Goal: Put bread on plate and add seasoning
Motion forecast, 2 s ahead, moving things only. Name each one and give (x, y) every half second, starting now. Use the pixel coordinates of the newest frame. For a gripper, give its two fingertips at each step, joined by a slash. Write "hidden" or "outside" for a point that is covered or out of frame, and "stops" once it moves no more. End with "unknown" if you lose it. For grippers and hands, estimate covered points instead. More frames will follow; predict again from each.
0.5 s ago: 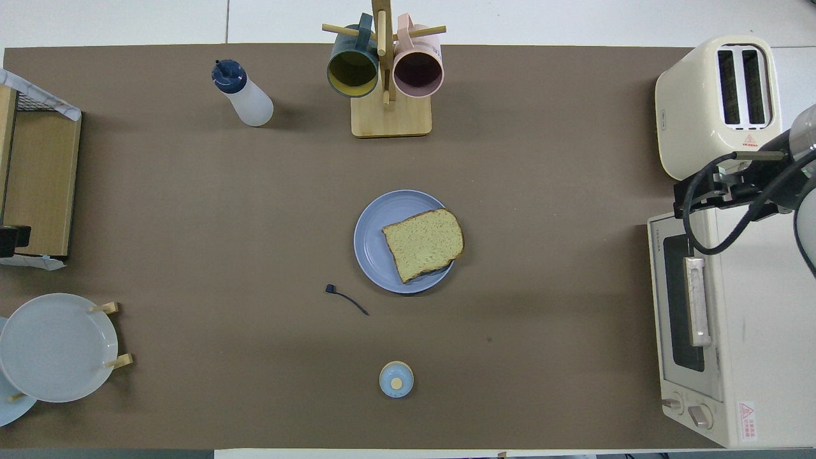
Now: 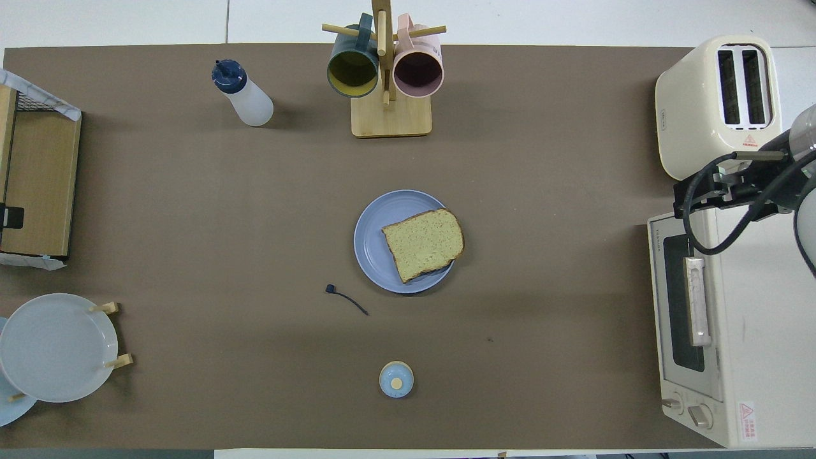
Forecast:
robot's left gripper: (11, 216)/outside (53, 209)/outside (67, 210)/outside stops
robot's right gripper: (748, 213)/(678, 210) (668, 197)/(606, 199) (548, 207)/(504, 202) (679, 210)/(617, 215) (712, 215)/(646, 221)

